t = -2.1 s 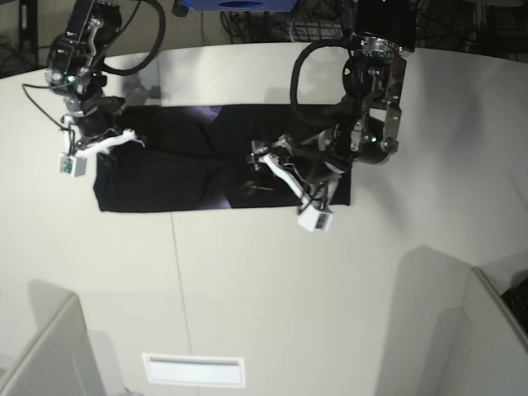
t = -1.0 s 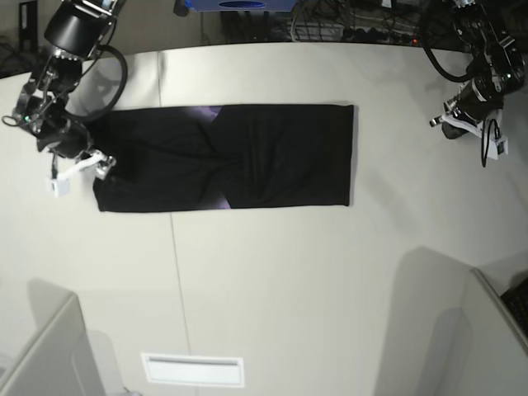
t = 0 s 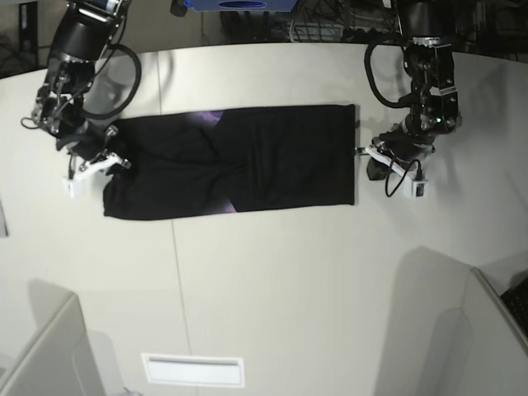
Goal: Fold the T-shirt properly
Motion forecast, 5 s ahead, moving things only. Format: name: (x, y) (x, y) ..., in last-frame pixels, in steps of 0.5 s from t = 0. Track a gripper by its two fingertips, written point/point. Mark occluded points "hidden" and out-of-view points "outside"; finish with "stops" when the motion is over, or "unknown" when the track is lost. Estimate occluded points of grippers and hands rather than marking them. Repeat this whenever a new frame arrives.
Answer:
black T-shirt with sun print: (231, 161) (231, 155) (251, 154) (271, 154) (286, 154) (293, 154) (299, 153) (301, 152) (308, 151) stops
robot's left gripper: (369, 171)/(369, 171) (327, 170)/(327, 170) (327, 170)/(327, 170) (342, 168)/(342, 168) (347, 168)/(347, 168) (412, 143)/(412, 143) (437, 124)/(437, 124) (449, 110)/(449, 110) (484, 105)/(483, 105) (438, 134)/(425, 132) (373, 148)/(346, 148)
robot's right gripper: (128, 178)/(126, 176) (143, 180)/(139, 179) (196, 183)/(193, 183) (277, 182)/(273, 182) (287, 185)/(283, 185) (305, 180)/(301, 180) (314, 179)/(310, 179) (338, 168)/(318, 171) (405, 147)/(387, 159) (261, 198)/(261, 198) (241, 181)/(241, 181)

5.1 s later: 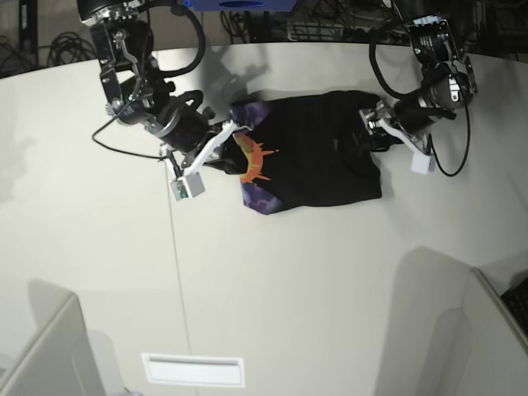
black T-shirt with sun print: (308, 151) (309, 148) (295, 142) (276, 139) (257, 137) (245, 137) (243, 138) (243, 142) stops
robot's left gripper: (368, 151)/(342, 153) (342, 154)/(337, 155) (317, 170)/(313, 165) (269, 177)/(267, 171) (251, 172)/(250, 166) (237, 175)/(237, 168) (237, 176)/(237, 169) (235, 214)/(237, 167) (262, 253)/(242, 209) (345, 152)/(345, 152) (344, 18)/(344, 18)
robot's right gripper: (241, 177)/(241, 178) (213, 175)/(213, 175) (178, 165)/(178, 165) (140, 150)/(140, 150) (146, 142)/(146, 142) (150, 121)/(149, 121) (156, 118)/(156, 118) (156, 120)/(156, 120) (152, 118)/(152, 118) (124, 74)/(124, 74) outside

